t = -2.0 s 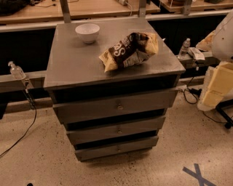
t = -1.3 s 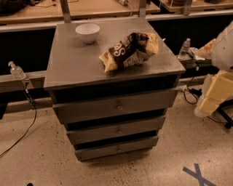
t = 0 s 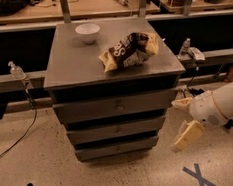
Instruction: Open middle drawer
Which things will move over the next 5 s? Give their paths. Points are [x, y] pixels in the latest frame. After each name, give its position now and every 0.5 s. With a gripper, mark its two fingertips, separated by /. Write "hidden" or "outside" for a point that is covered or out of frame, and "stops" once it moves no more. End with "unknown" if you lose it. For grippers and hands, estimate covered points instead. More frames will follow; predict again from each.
robot gripper: [172, 103]/[174, 150] [168, 105]/[165, 151] [161, 113]/[157, 155] [156, 119]/[151, 158] [153, 122]/[149, 160] [149, 121]/[146, 160] [142, 120]/[141, 157] [140, 118]/[139, 152] [140, 116]/[138, 149] [139, 114]/[137, 145] [138, 114]/[135, 142]

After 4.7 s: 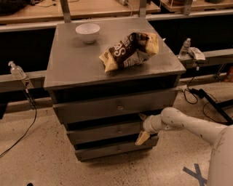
gray wooden drawer: [116, 130] [116, 130] [117, 132] [117, 133] [117, 134] [117, 134] [118, 136] [119, 138] stops
robot gripper: [138, 114]/[136, 144] [138, 115]/[135, 141] [137, 119]/[134, 140] [137, 122]/[135, 140] [137, 122]/[135, 141] [138, 123]/[136, 145] [142, 126]/[141, 154] [153, 131]/[153, 168] [151, 135]/[154, 172] [147, 135]/[153, 171] [143, 130]/[150, 165]

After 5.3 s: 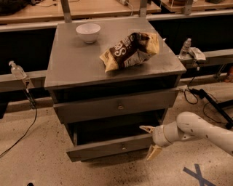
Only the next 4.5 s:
gray wooden drawer: [119, 138] [119, 138] [119, 138] [119, 138] [119, 138] [119, 140] [120, 142] [120, 144] stops
robot gripper: [140, 127]/[147, 160] [136, 124]/[142, 155] [133, 126]/[138, 153] [133, 130]/[138, 156] [133, 133]/[137, 159] [135, 136]/[139, 162] [137, 141]/[143, 165] [139, 142]/[144, 169] [139, 144]/[144, 168] [139, 145]/[145, 168]

